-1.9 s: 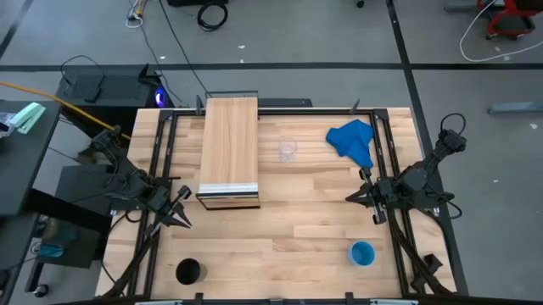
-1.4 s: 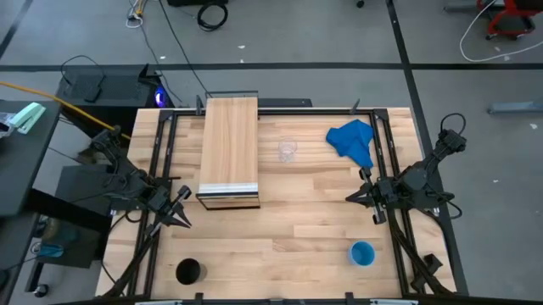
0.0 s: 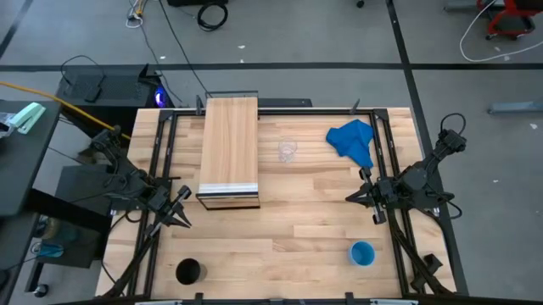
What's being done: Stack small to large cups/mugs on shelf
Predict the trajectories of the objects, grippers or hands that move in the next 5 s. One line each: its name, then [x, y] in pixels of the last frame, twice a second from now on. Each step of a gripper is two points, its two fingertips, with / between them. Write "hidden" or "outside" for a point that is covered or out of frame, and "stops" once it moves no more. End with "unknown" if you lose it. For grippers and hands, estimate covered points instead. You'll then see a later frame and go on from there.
robot's left gripper: [191, 226]/[190, 228] [191, 226]/[190, 228] [189, 219]/[188, 221] [157, 175]/[156, 178] [144, 169]/[143, 172] [120, 144]/[119, 146] [130, 107]/[129, 109] [137, 110]/[137, 112] [141, 117]/[141, 118] [144, 116]/[144, 117] [146, 115]/[146, 117]
robot's right gripper: [345, 200]/[345, 199] [345, 200]/[345, 199] [346, 196]/[345, 195] [380, 157]/[379, 156] [403, 134]/[402, 133] [393, 122]/[392, 121] [391, 103]/[391, 102] [374, 127]/[374, 127] [328, 160]/[329, 159] [323, 104]/[324, 104] [310, 90]/[311, 89]

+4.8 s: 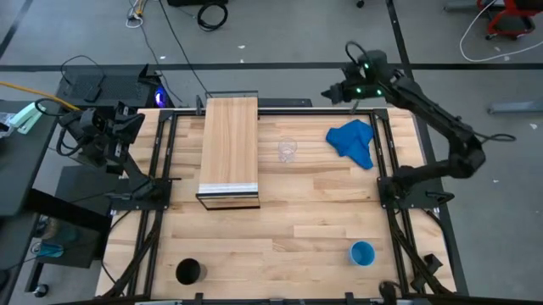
clear glass mug: [288, 152] [288, 152] [288, 152] [288, 152] [287, 152] [287, 151] [287, 150] [287, 149] [304, 158] [303, 214] [270, 224]
robot's left gripper: [145, 115]/[145, 117] [149, 114]/[149, 115] [156, 113]/[157, 115] stops
robot's right gripper: [320, 94]/[321, 94] [299, 104]/[300, 104] [291, 131]/[291, 130] [294, 139]/[296, 138] [292, 141]/[296, 138] [292, 145]/[296, 142] [291, 144]/[294, 142] [292, 142]/[293, 141] [313, 142]/[313, 142] [318, 200]/[318, 200] [269, 219]/[269, 219]

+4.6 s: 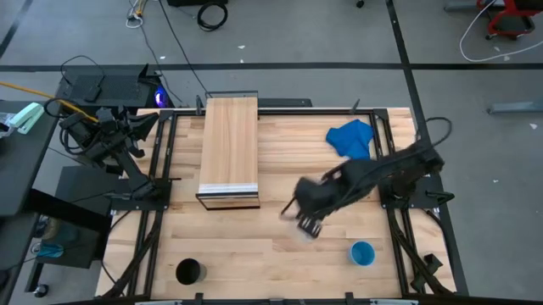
clear glass mug: [301, 227] [262, 224] [254, 221] [254, 222] [252, 226] [251, 229] [250, 232] stops
robot's right gripper: [307, 213]/[307, 213] [262, 218]/[262, 218] [254, 215]/[254, 215] [254, 216]/[254, 216] [257, 221]/[257, 221] [263, 224]/[263, 224] [257, 227]/[257, 227] [258, 231]/[258, 231] [257, 228]/[258, 227] [255, 227]/[258, 224] [266, 223]/[268, 220]

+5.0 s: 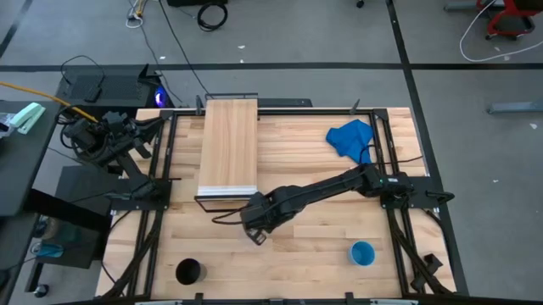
blue plastic cup: [361, 253] [361, 253] [361, 253] [361, 253] [361, 253] [361, 253] [361, 253] [359, 254] [356, 256] [345, 245] [311, 213]
robot's right gripper: [266, 223]/[268, 220] [315, 213]/[317, 209] [395, 236]/[398, 235] [377, 251]/[380, 250] [368, 242]/[370, 240] [374, 249]/[377, 247] [373, 253]/[376, 252] [367, 255]/[369, 253] [367, 254]/[368, 253] [357, 249]/[358, 249] [332, 197]/[332, 197]

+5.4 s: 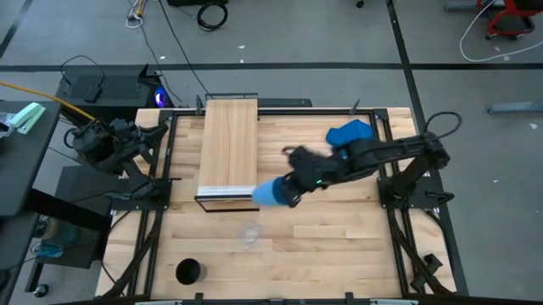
blue plastic cup: [269, 193] [259, 239] [259, 257] [265, 259] [266, 259] [264, 261] stops
robot's right gripper: [284, 187]/[284, 186] [272, 241]/[272, 241] [266, 250]/[266, 250] [271, 251]/[271, 251] [271, 252]/[271, 252] [269, 252]/[269, 252] [266, 255]/[266, 254] [267, 253]/[268, 252] [266, 254]/[268, 251] [266, 255]/[268, 251] [262, 254]/[264, 250]

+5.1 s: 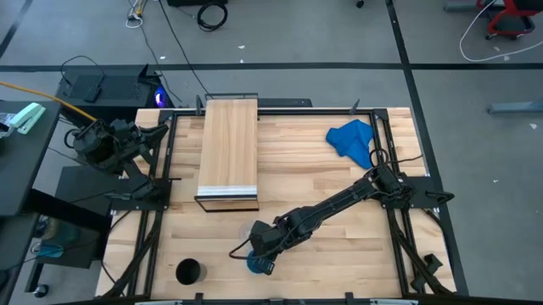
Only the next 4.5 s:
robot's left gripper: [168, 125]/[169, 127] [168, 125]/[169, 127] [168, 125]/[169, 127] [169, 127]/[170, 128] [171, 130]/[171, 131] [174, 141]/[173, 143] [180, 181]/[178, 183] [218, 213]/[218, 214] [221, 224]/[221, 225] [234, 225]/[236, 228]
robot's right gripper: [262, 255]/[264, 251] [260, 255]/[262, 251] [264, 249]/[266, 245] [315, 202]/[318, 198] [354, 215]/[358, 212] [355, 239]/[359, 237] [349, 231]/[353, 229] [350, 231]/[353, 229] [351, 232]/[354, 230] [353, 235]/[357, 232]

